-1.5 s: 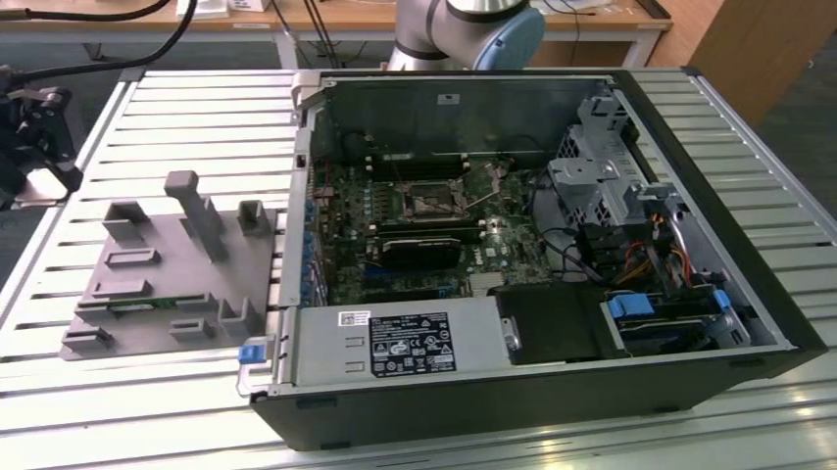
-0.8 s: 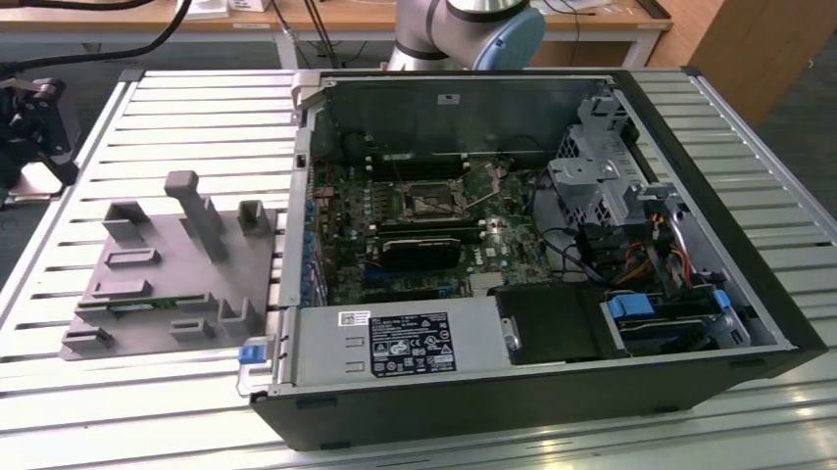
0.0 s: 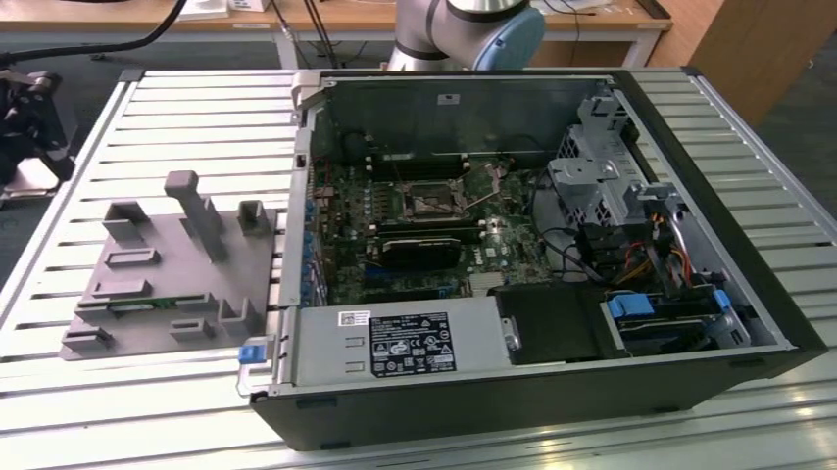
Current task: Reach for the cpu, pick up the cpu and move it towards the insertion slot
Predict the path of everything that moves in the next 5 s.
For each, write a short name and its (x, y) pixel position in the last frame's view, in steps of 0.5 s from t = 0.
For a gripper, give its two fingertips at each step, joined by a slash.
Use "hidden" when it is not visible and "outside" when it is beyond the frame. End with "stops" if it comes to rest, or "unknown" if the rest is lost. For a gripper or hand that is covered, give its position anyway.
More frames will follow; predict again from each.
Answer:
square silver CPU: (30, 178) (28, 175) (25, 172) (23, 169) (19, 165) (14, 159) (9, 153) (4, 148) (1, 141) stops
gripper: (65, 175)/(15, 177) (64, 173)/(13, 175) (62, 170)/(10, 173) (60, 168)/(8, 170) (56, 163)/(3, 165) (51, 157)/outside (46, 151)/outside (41, 145)/outside (35, 138)/outside (33, 134)/outside (40, 133)/outside

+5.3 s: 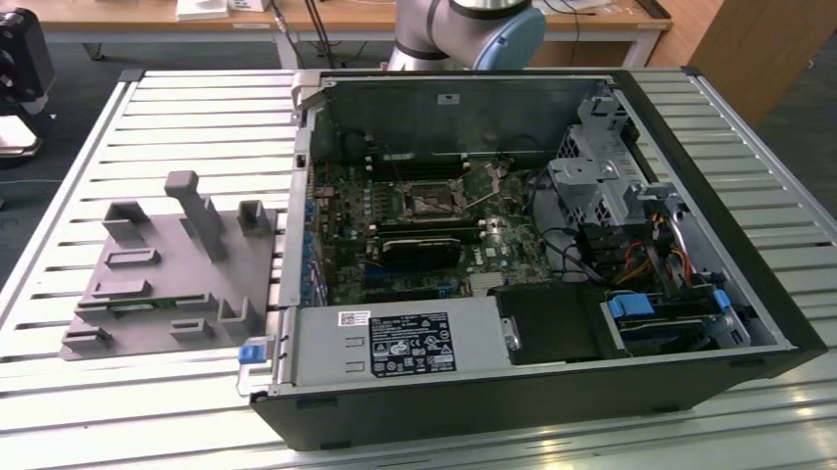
square silver CPU: (7, 136) (16, 136) (23, 136) (29, 135) (35, 135) (41, 134) (48, 134) (55, 134) (61, 134) (68, 134) (75, 134)
gripper: (45, 133)/outside (53, 133)/outside (60, 132)/(4, 135) (66, 132)/(11, 134) (73, 132)/(17, 134) (79, 132)/(23, 134) (85, 132)/(30, 134) (91, 132)/(36, 134) (96, 131)/(41, 134) (102, 131)/(47, 133) (108, 131)/(54, 133)

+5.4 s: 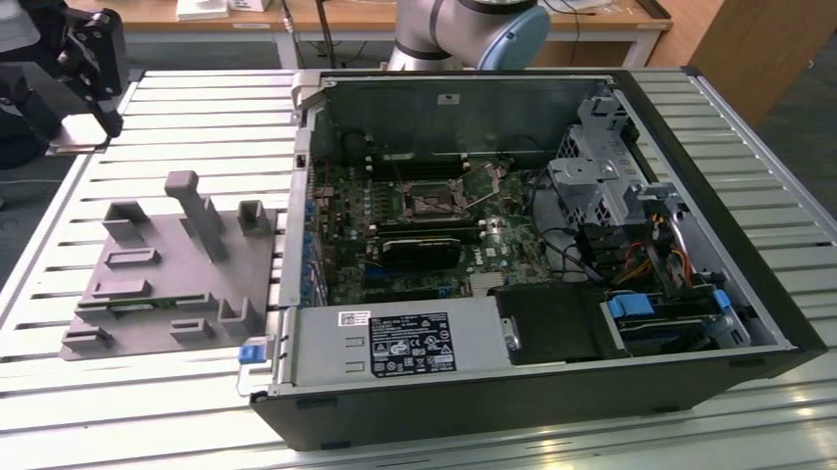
square silver CPU: (80, 133) (86, 133) (93, 133) (99, 132) (108, 132) (116, 132) (123, 132) (130, 132) (137, 132) (144, 132) (151, 131)
gripper: (113, 131)/(59, 133) (120, 131)/(65, 133) (126, 131)/(72, 133) (133, 130)/(79, 133) (140, 130)/(86, 132) (148, 130)/(94, 132) (155, 130)/(101, 132) (162, 130)/(109, 132) (169, 129)/(116, 131) (175, 129)/(123, 131) (182, 129)/(129, 131)

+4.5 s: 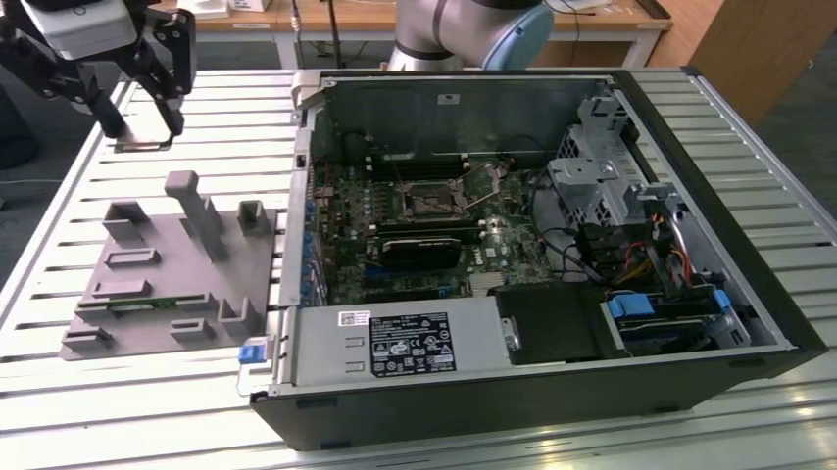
square silver CPU: (144, 132) (151, 131) (158, 131) (165, 131) (172, 131) (178, 131) (183, 131) (189, 130) (194, 130) (200, 129) (208, 129)
gripper: (175, 129)/(123, 131) (182, 129)/(129, 131) (189, 129)/(136, 131) (196, 129)/(143, 131) (203, 129)/(151, 130) (209, 128)/(157, 130) (214, 128)/(162, 130) (219, 128)/(167, 130) (224, 128)/(173, 130) (231, 128)/(179, 130) (237, 128)/(186, 130)

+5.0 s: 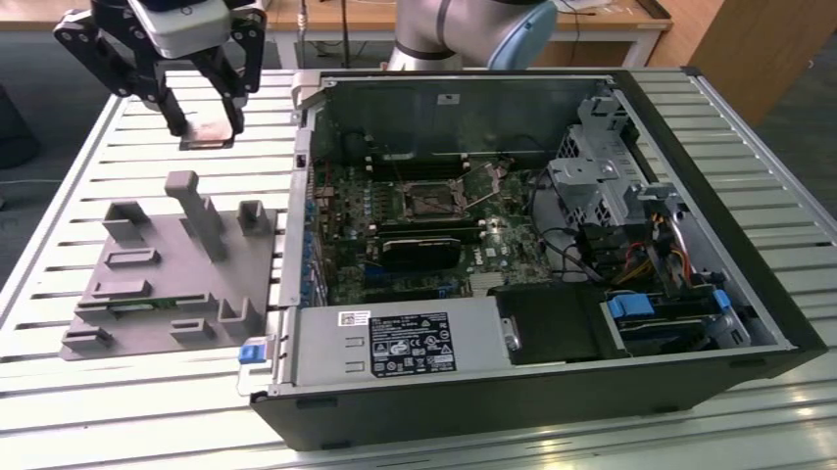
square silver CPU: (208, 129) (217, 129) (225, 129) (231, 128) (239, 127) (248, 126) (256, 125) (265, 124) (278, 123) (294, 120) (311, 117)
gripper: (237, 128)/(186, 130) (246, 127)/(196, 129) (254, 127)/(203, 129) (260, 127)/(210, 129) (267, 127)/(217, 129) (274, 126)/(224, 128) (282, 126)/(233, 128) (292, 123)/(243, 125) (305, 121)/(256, 123) (322, 119)/(274, 121) (339, 117)/(291, 118)

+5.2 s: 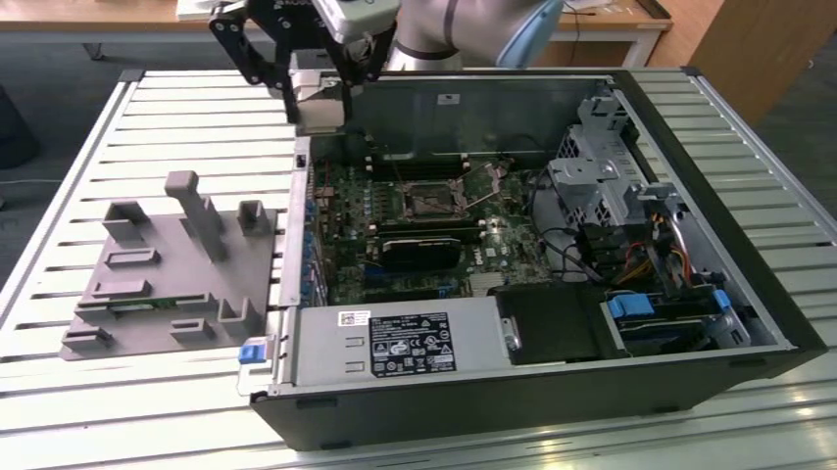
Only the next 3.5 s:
square silver CPU: (320, 116) (338, 113) (355, 109) (370, 104) (385, 100) (400, 96) (417, 95) (432, 95)
gripper: (346, 116)/(299, 117) (363, 113)/(317, 115) (378, 108)/(332, 109) (393, 103)/(348, 105) (407, 98)/(364, 100) (421, 95)/(378, 96) (440, 95)/(398, 96) (455, 95)/(413, 96)

